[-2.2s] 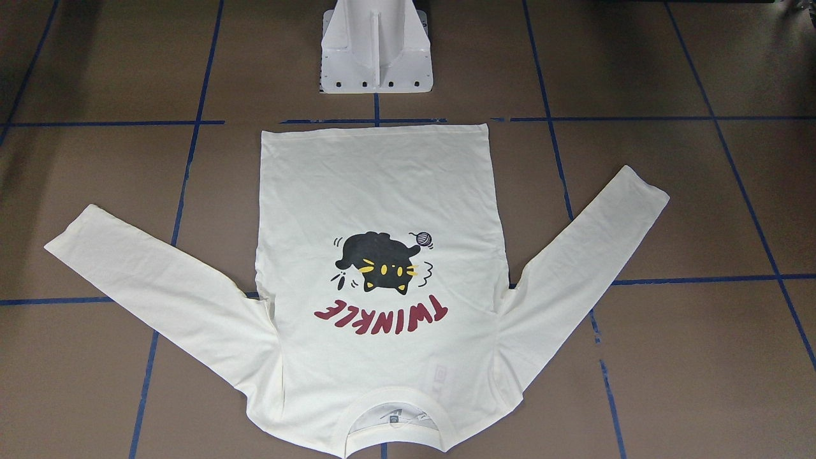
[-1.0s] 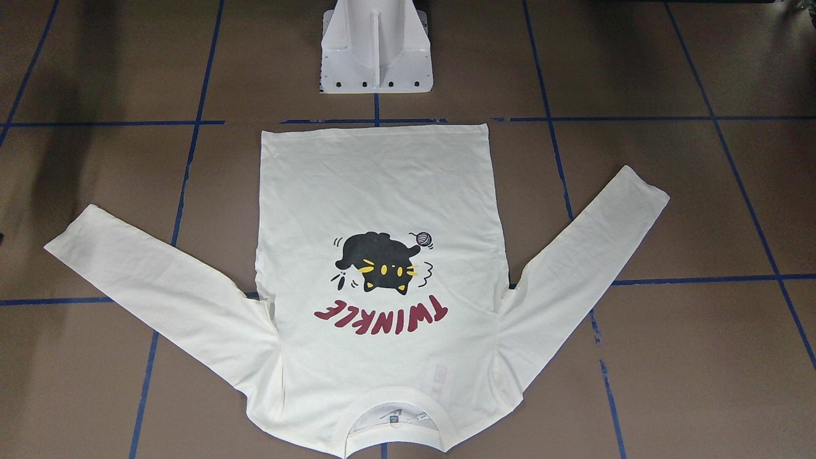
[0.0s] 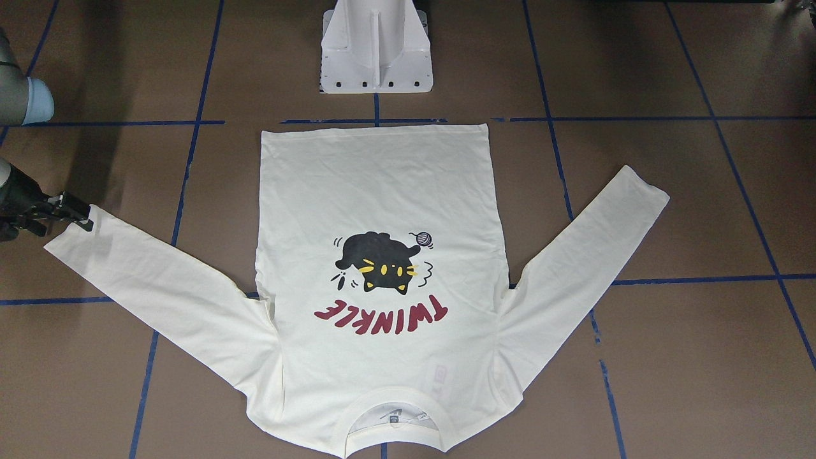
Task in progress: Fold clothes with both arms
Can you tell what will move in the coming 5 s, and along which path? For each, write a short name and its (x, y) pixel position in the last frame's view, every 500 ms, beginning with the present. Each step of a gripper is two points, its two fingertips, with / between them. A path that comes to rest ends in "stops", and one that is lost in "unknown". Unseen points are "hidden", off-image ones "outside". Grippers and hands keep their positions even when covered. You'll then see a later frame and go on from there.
white long-sleeve cat shirt: (380, 291) (380, 291) (380, 291) (380, 291) (384, 292) (389, 293) (394, 294) (398, 294) stops
robot's right gripper: (91, 229)/(47, 234) (95, 230)/(53, 234) (99, 231)/(65, 234) (83, 234)/(82, 234) (94, 239)/(93, 239) (170, 273)/(169, 273) (300, 314)/(299, 314) (435, 305)/(434, 306) (495, 287)/(494, 287) (539, 262)/(504, 276) (519, 265)/(464, 275)

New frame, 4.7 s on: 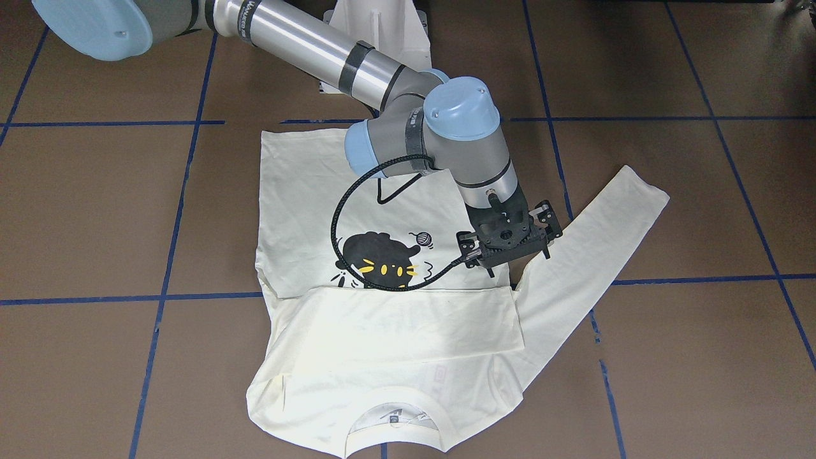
robot's left gripper: outside outside/(792, 225) (733, 212)/(697, 220) (681, 200)/(651, 214) (669, 187)/(641, 202) (662, 181)/(633, 195) (659, 181)/(634, 193) (654, 184)/(639, 192) (645, 187)/(643, 188) (625, 184)/(624, 185) (589, 210)/(589, 210)
robot's right gripper: (544, 259)/(498, 274) (478, 271)/(422, 276) (337, 282)/(279, 287) (220, 279)/(162, 286) (206, 279)/(148, 285) (205, 278)/(147, 285) (205, 277)/(147, 284) (206, 277)/(147, 283) (205, 277)/(146, 284) (194, 275)/(135, 281) (168, 262)/(111, 267)

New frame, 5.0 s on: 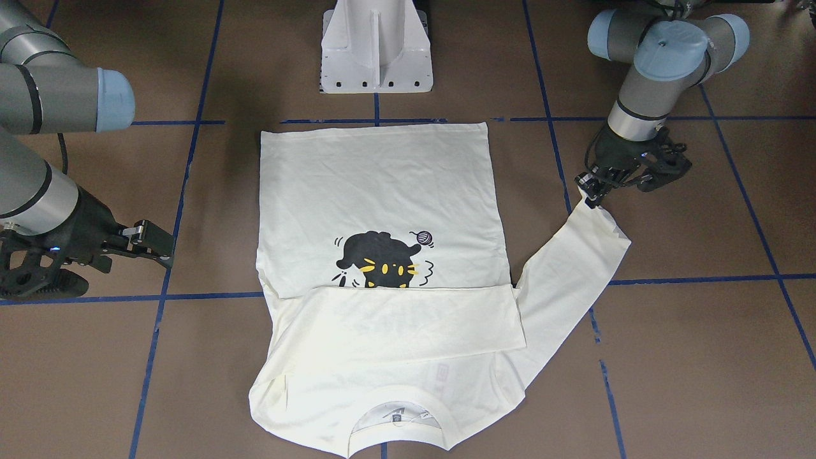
white long-sleeve cat shirt: (400, 293) (395, 293) (390, 293) (387, 293) stops
robot's left gripper: (591, 207)/(591, 207) (559, 245)/(558, 245) (454, 265)/(453, 266) (337, 293)/(336, 293) (282, 319)/(279, 320) (313, 306)/(266, 314) (404, 283)/(356, 286) (522, 230)/(471, 227) (564, 205)/(508, 198) stops
robot's right gripper: (171, 263)/(114, 268) (134, 244)/(79, 247) (117, 237)/(62, 238) (119, 237)/(63, 239) (118, 238)/(63, 240) (124, 238)/(69, 240) (175, 219)/(123, 221) (265, 173)/(221, 170) (287, 143)/(249, 138) (288, 138)/(252, 132) (282, 143)/(253, 138)

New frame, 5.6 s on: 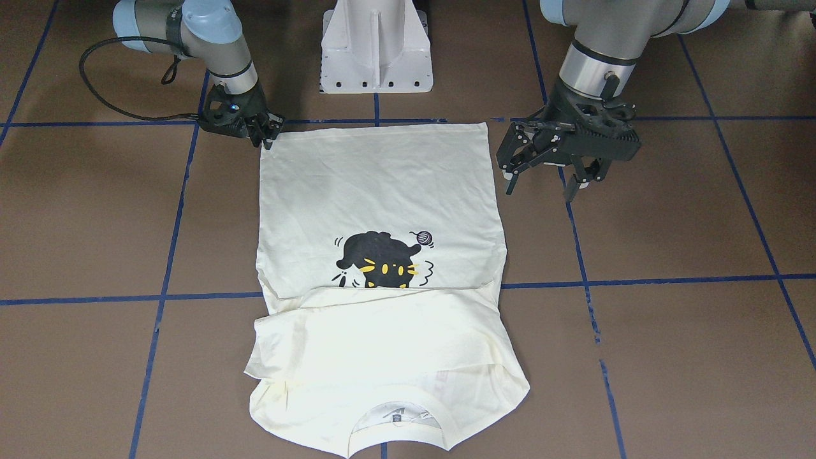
robot's left gripper: (563, 202)/(508, 195) (564, 203)/(509, 196) (563, 203)/(507, 196) (562, 203)/(506, 196) (560, 202)/(505, 195) (539, 187)/(489, 185) (498, 146)/(457, 151) (485, 120)/(450, 131) (494, 117)/(464, 129) stops
robot's right gripper: (270, 148)/(260, 146) (272, 146)/(264, 145) (273, 146)/(263, 144) (275, 143)/(265, 141) (273, 141)/(270, 140) (276, 137)/(275, 137) (276, 135)/(276, 135) (279, 131)/(278, 131) stops

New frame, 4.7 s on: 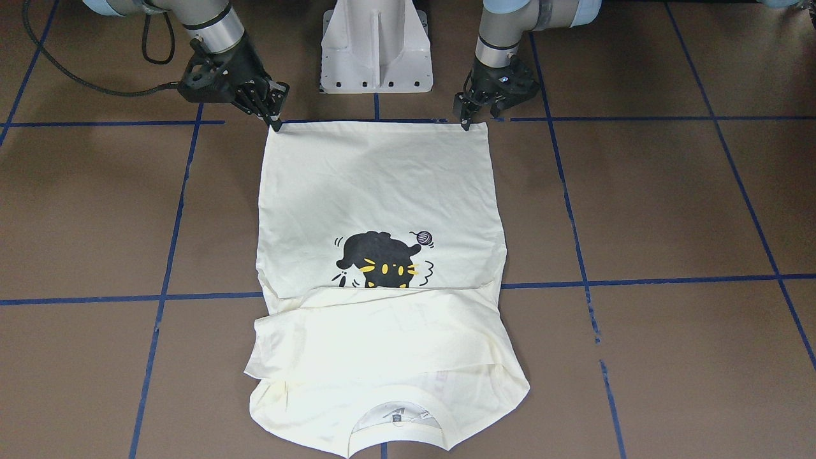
white long-sleeve cat shirt: (383, 288) (383, 288) (383, 288) (383, 288) (383, 287) (382, 281) (382, 275) (381, 266) (383, 244) (384, 221) (385, 213)
robot's left gripper: (492, 118)/(465, 130) (495, 123)/(469, 135) (496, 126)/(471, 137) (495, 129)/(474, 138) (487, 132)/(479, 137) (482, 133)/(481, 133) (477, 119)/(475, 119) (474, 94)/(472, 95) (481, 56)/(480, 56) (476, 41)/(475, 41) (489, 64)/(488, 64)
robot's right gripper: (279, 130)/(278, 129) (279, 129)/(278, 129) (278, 130)/(277, 130) (278, 130)/(277, 130) (278, 129)/(277, 129) (277, 130)/(276, 130) (273, 125)/(272, 125) (264, 97)/(263, 97) (264, 63)/(263, 63) (275, 58)/(274, 58) (270, 92)/(270, 92)

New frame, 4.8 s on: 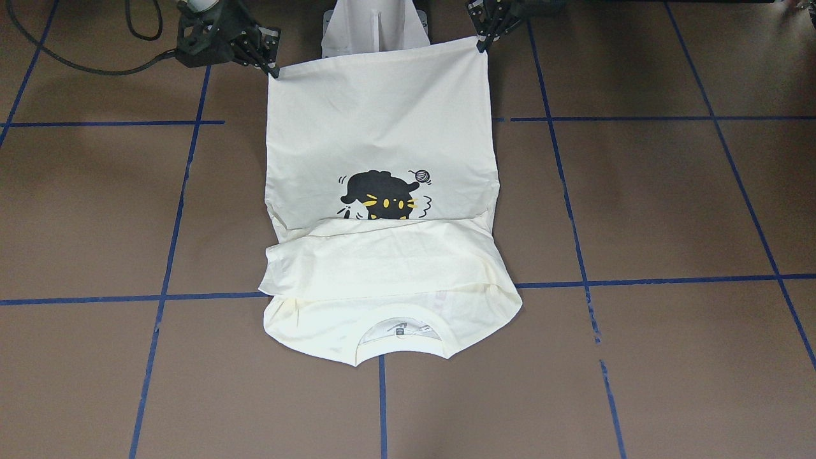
white long-sleeve cat shirt: (385, 207) (386, 224) (386, 242) (388, 263) (389, 268) stops
robot's left gripper: (482, 53)/(480, 53) (497, 91)/(496, 91) (514, 135)/(513, 135) (525, 179)/(523, 179) (540, 229)/(538, 230) (538, 274)/(537, 274) (538, 291)/(535, 291) (548, 290)/(516, 300) (549, 277)/(505, 288) (550, 259)/(505, 269) (547, 254)/(501, 264)
robot's right gripper: (277, 78)/(276, 78) (259, 124)/(258, 124) (255, 162)/(254, 162) (248, 211)/(246, 211) (249, 271)/(248, 271) (259, 301)/(258, 301) (266, 322)/(265, 322) (280, 326)/(257, 321) (295, 289)/(250, 282) (289, 223)/(247, 220) (290, 207)/(249, 204)

